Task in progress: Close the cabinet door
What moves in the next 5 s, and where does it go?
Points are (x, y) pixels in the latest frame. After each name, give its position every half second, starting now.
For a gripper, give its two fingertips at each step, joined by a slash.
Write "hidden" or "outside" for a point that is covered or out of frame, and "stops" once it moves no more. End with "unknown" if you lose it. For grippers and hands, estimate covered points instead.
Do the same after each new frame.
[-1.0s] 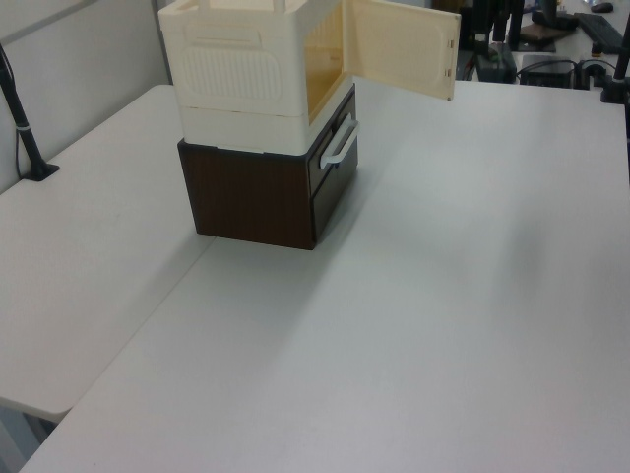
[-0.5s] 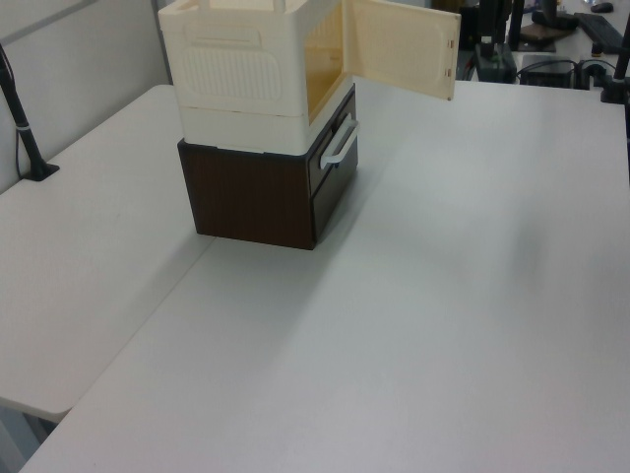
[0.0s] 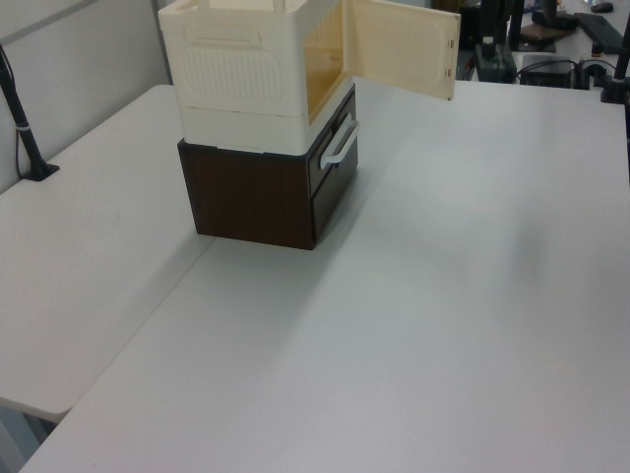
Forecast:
cream plastic cabinet door: (400, 45) (400, 45) (400, 45) (400, 45) (400, 45) (393, 48) (373, 53) (345, 57) (330, 57) stops
gripper: (501, 41)/(490, 55) (500, 44)/(491, 56) (496, 54)/(495, 57) (478, 56)/(480, 58) (460, 57)/(463, 59) (432, 60)/(435, 63) (394, 61)/(395, 63) (347, 85)/(347, 87) (321, 77)/(320, 78) (318, 72)/(317, 73) (386, 87)/(385, 89)

